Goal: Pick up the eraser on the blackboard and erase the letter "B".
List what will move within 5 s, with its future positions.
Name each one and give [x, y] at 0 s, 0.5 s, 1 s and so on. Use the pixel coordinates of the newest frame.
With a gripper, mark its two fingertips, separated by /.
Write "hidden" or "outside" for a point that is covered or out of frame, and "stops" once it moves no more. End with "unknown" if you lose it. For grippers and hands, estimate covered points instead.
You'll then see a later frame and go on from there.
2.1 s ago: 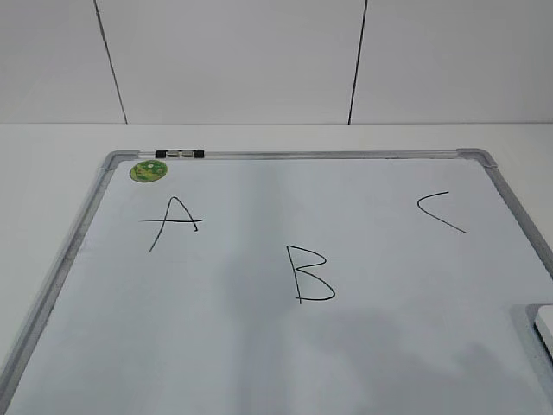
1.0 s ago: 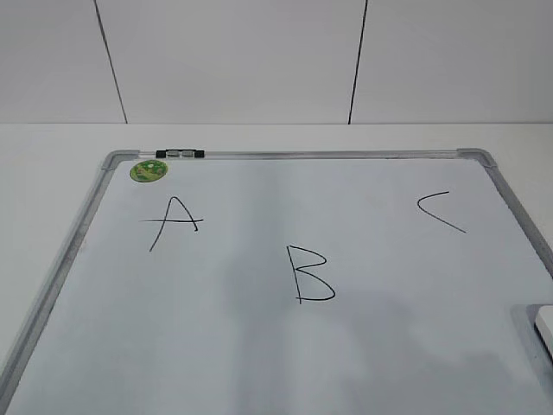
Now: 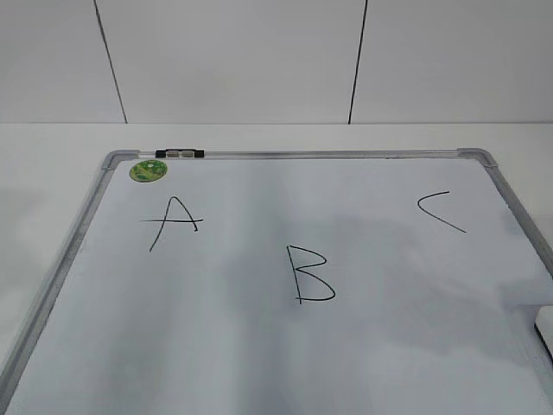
robot's left gripper: outside outside [39, 201]/[62, 202] [70, 220]/[91, 221] [78, 230]/[99, 231] [87, 233]/[96, 233] [92, 232]/[94, 232] stops

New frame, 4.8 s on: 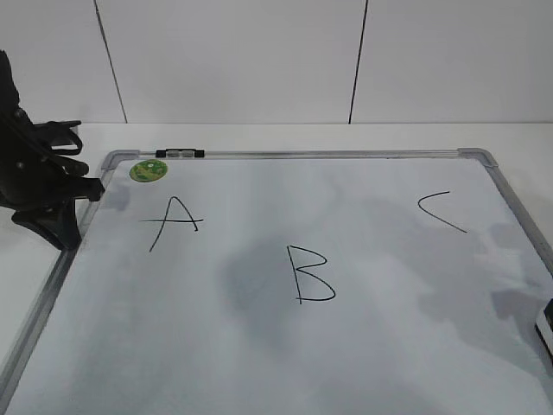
white board eraser: [548, 334] [548, 324] [540, 292] [457, 276] [385, 262] [307, 284] [277, 295] [327, 264] [322, 263] [265, 289] [296, 247]
robot's right gripper: outside outside [528, 288]/outside [400, 254]/[447, 253] [358, 264]/[399, 256] [276, 292]/[317, 276] [250, 298]/[293, 283] [338, 243]/[379, 237] [290, 269]/[330, 254] [231, 295]/[274, 274] [257, 244]/[299, 231]

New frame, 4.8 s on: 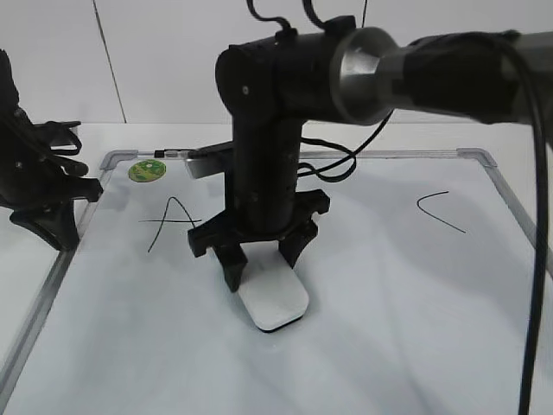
white board eraser: [266, 284] [340, 191] [435, 191] [517, 229] [530, 229] [528, 235] [526, 245] [524, 249] stops
robot's left gripper: [88, 235]/[91, 235] [88, 235]/[91, 235] [88, 235]/[90, 235] [88, 235]/[90, 235] [88, 235]/[90, 235] [88, 234]/[90, 234] [88, 234]/[90, 234] [88, 234]/[90, 234] [87, 234]/[90, 234] [75, 234]/[92, 235] [53, 198]/[81, 201]
robot's right gripper: [237, 283]/[280, 265] [303, 182]/[346, 177] [396, 168]/[442, 168] [497, 211]/[545, 216] [509, 228]/outside [504, 229]/[548, 229] [502, 242]/[544, 242] [502, 244]/[545, 243] [504, 223]/outside [506, 169]/outside [535, 113]/outside

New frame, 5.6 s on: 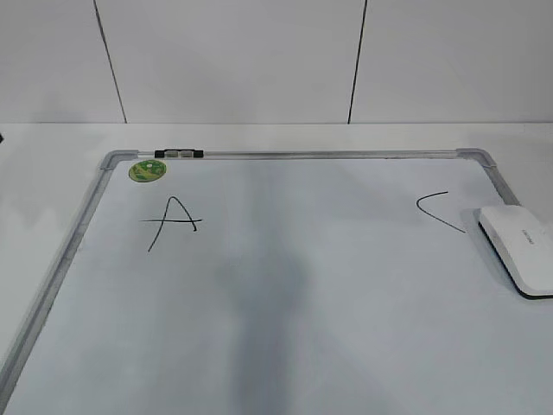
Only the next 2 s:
robot's left gripper: outside/[20, 188] outside outside stops

